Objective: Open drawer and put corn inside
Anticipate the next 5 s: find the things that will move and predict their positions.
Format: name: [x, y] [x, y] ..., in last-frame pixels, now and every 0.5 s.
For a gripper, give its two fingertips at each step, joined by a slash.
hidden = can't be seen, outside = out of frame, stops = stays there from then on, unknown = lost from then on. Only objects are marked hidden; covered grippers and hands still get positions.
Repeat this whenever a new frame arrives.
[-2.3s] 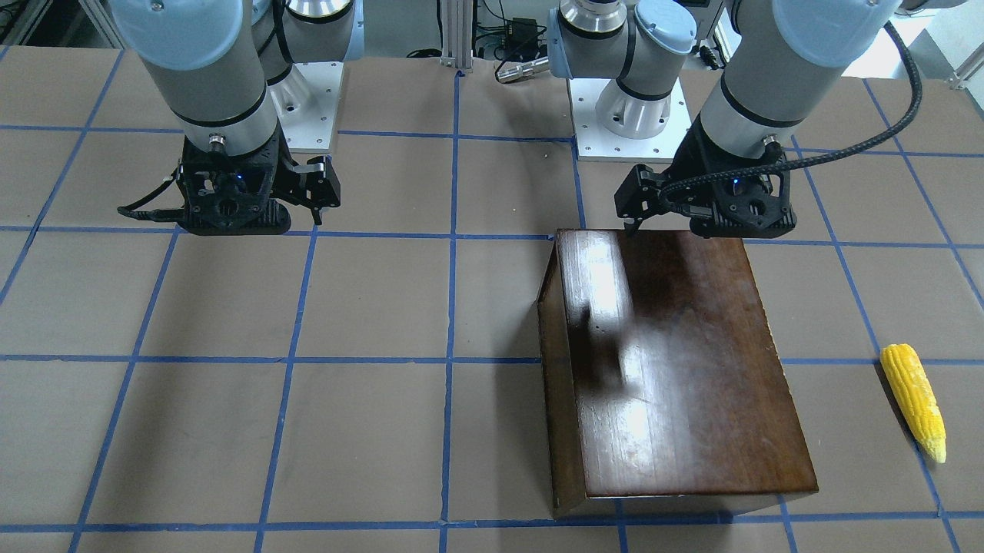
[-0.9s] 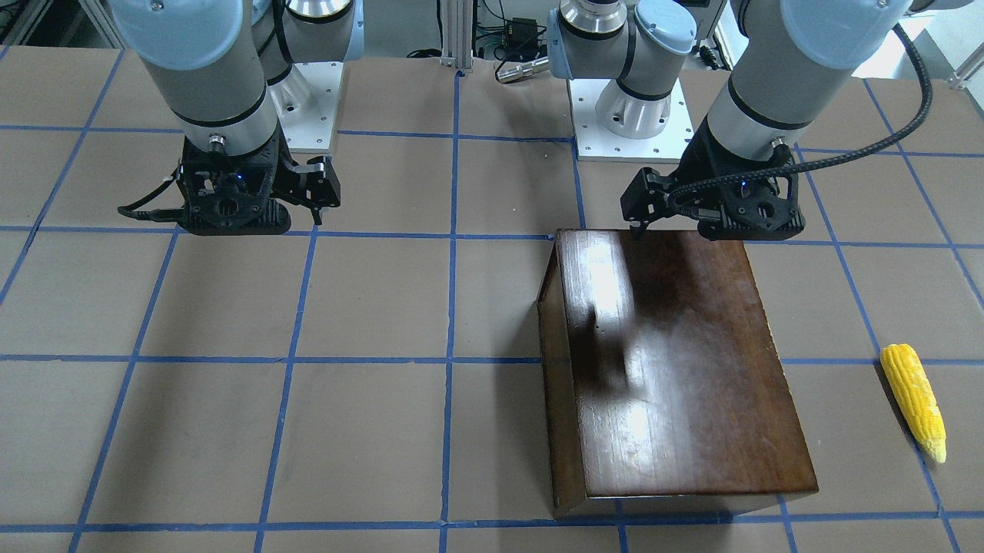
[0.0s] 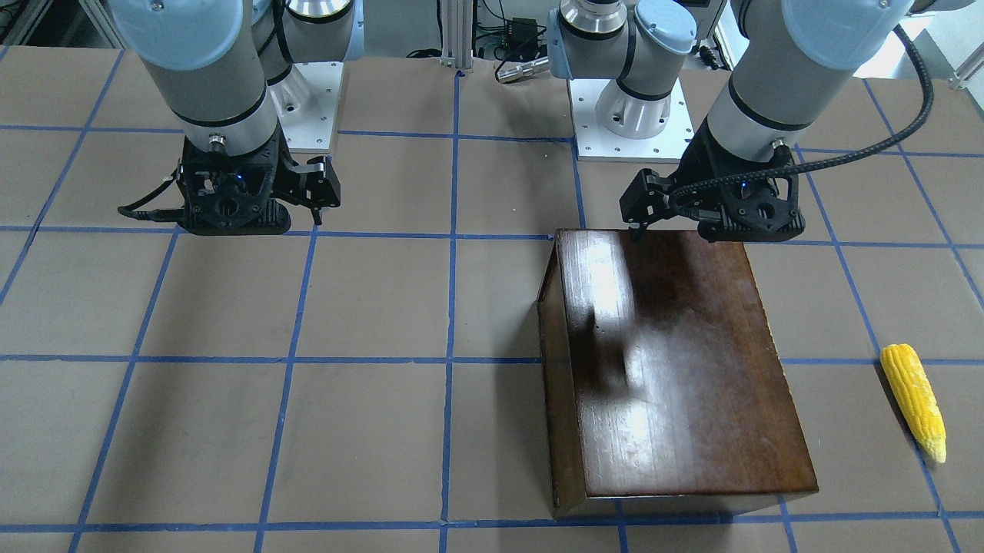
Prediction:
robot's left gripper: [704, 238]/[634, 237] [735, 242]/[666, 244] [831, 257]/[761, 257] [917, 282]/[849, 274] [900, 316]/[845, 306] [859, 342]/[813, 331] [822, 351]/[782, 340] [802, 362]/[763, 350] [799, 372]/[760, 360] [790, 373]/[753, 362] [791, 375]/[754, 364]

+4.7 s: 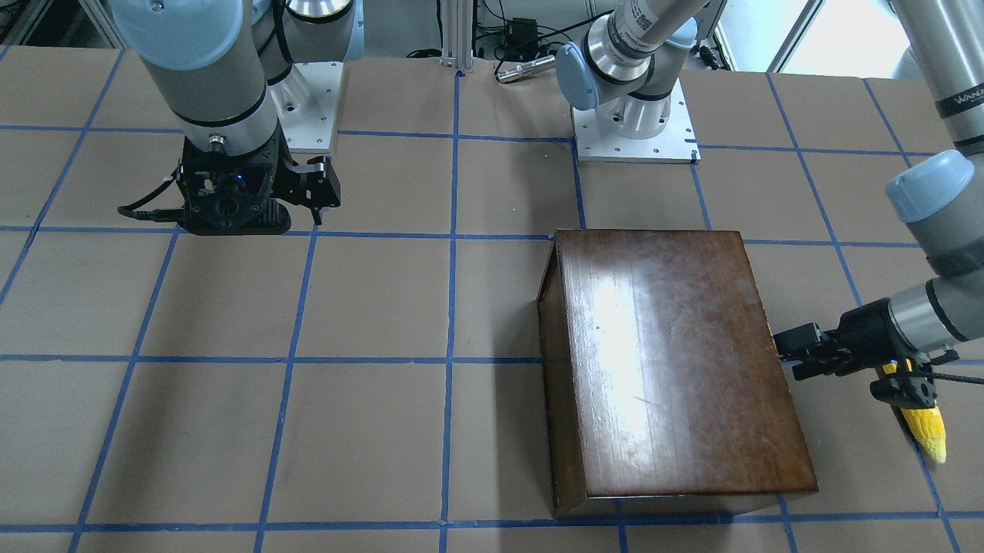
wooden drawer: hidden hidden [706, 367] [713, 367] [724, 367] [736, 367] [748, 367] [756, 367] [762, 367] [767, 367] [772, 367]
robot's left gripper: [789, 373]/[752, 362] [795, 380]/[757, 368] [801, 381]/[763, 370] [813, 378]/[775, 369] [825, 379]/[786, 370] [837, 381]/[798, 372] [850, 379]/[812, 371] [856, 376]/[819, 370] [861, 375]/[824, 369] [865, 373]/[827, 367] [873, 371]/[836, 366]

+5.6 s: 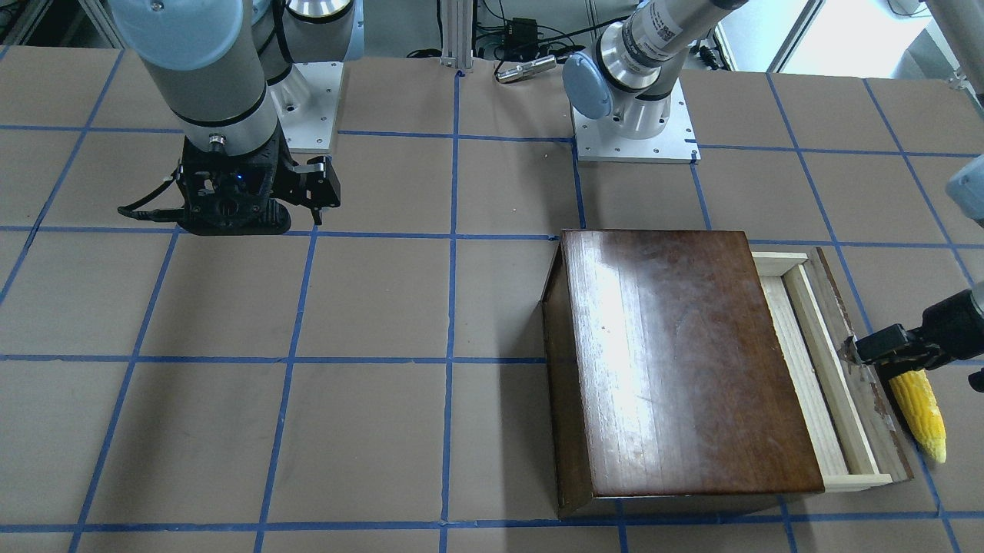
yellow corn cob: [913, 401] [913, 401] [913, 401] [913, 401] [913, 401] [913, 401] [913, 401] [913, 401] [933, 403] [945, 391] [951, 372]
robot's left gripper: [878, 374]/[840, 369] [881, 373]/[844, 368] [886, 371]/[848, 366] [920, 356]/[878, 352] [976, 342]/[927, 340] [969, 365]/[916, 362] [947, 384]/[894, 381] [928, 390]/[884, 387] [924, 392]/[902, 390] [974, 386]/[947, 383] [966, 357]/[946, 355]

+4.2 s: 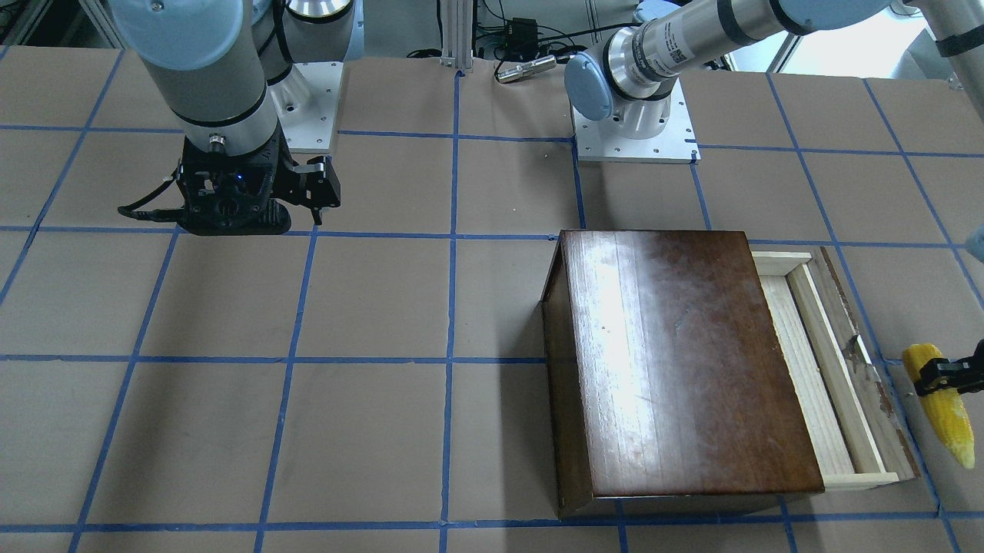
yellow corn cob: [941, 404] [947, 385] [953, 366] [875, 367] [843, 370] [815, 372] stops
robot's left gripper: [940, 392]/[916, 390] [982, 377]/[957, 375] [946, 348]/[926, 347] [868, 351]/[849, 350] [825, 356]/[808, 355] [810, 358]/[794, 357] [817, 360]/[787, 359] [852, 348]/[794, 345] [881, 309]/[815, 309] [806, 273]/[730, 270] [736, 245]/[660, 242]

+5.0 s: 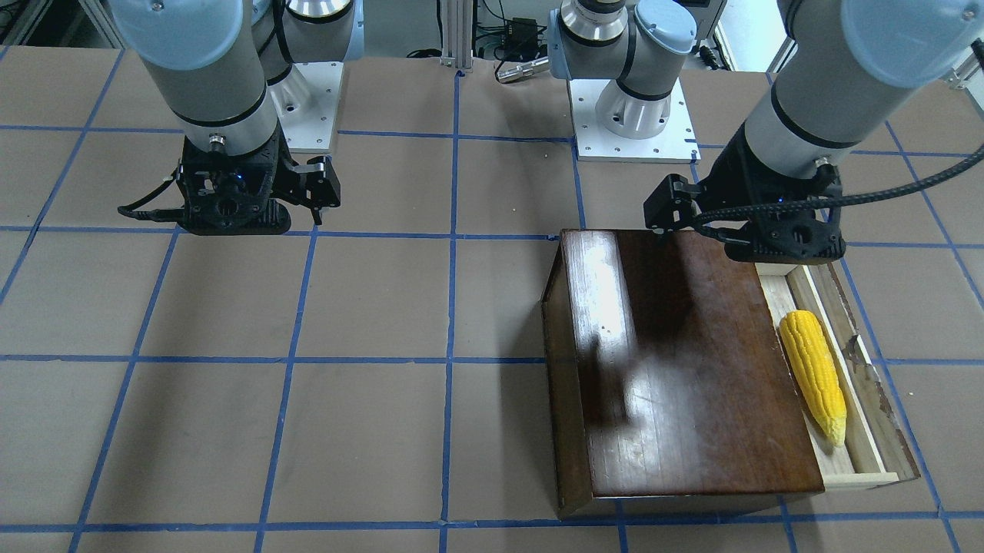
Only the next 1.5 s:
robot's left gripper: [733, 244]/[657, 241] [691, 230]/[620, 226] [698, 221]/[627, 216] [701, 221]/[630, 216]

